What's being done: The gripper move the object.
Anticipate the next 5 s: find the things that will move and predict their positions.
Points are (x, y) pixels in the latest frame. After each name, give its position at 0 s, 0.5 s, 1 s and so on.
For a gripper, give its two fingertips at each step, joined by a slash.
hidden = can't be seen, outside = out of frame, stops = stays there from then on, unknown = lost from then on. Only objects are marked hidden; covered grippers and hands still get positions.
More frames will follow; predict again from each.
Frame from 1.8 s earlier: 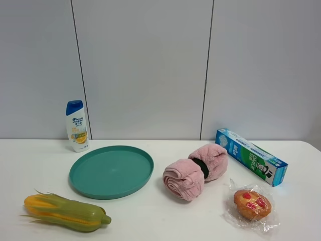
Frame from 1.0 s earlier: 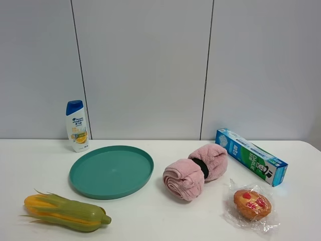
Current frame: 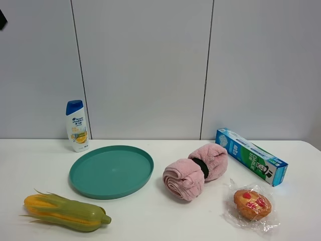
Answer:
white shampoo bottle with blue cap: (78, 126) (78, 126) (78, 126) (78, 126) (78, 126) (78, 126) (78, 126) (80, 126) (85, 125) (114, 70) (150, 52)
black robot gripper: outside outside (62, 119)/(62, 103) (75, 104)/(61, 92) (79, 112)/(64, 103) (85, 119)/(70, 111) (91, 125)/(77, 118) (95, 129)/(83, 123) (96, 125)/(89, 122) (128, 73)/(120, 70) (164, 56)/(156, 53)

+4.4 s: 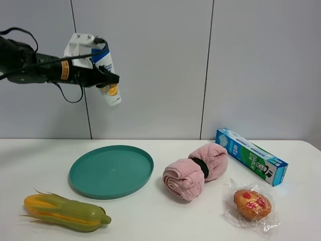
white shampoo bottle with blue cap: (106, 76) (147, 47) (162, 75) (176, 104) (177, 123) (176, 131) (173, 131) (165, 134) (150, 146) stops
black robot gripper: (119, 79)/(111, 76) (161, 50)/(153, 47) (174, 80)/(168, 76) (187, 111)/(184, 105) (189, 132)/(185, 125) (188, 137)/(183, 127) (181, 116)/(177, 106) (170, 85)/(169, 75) (155, 63)/(162, 47) (139, 72)/(140, 56) (107, 66)/(79, 55)

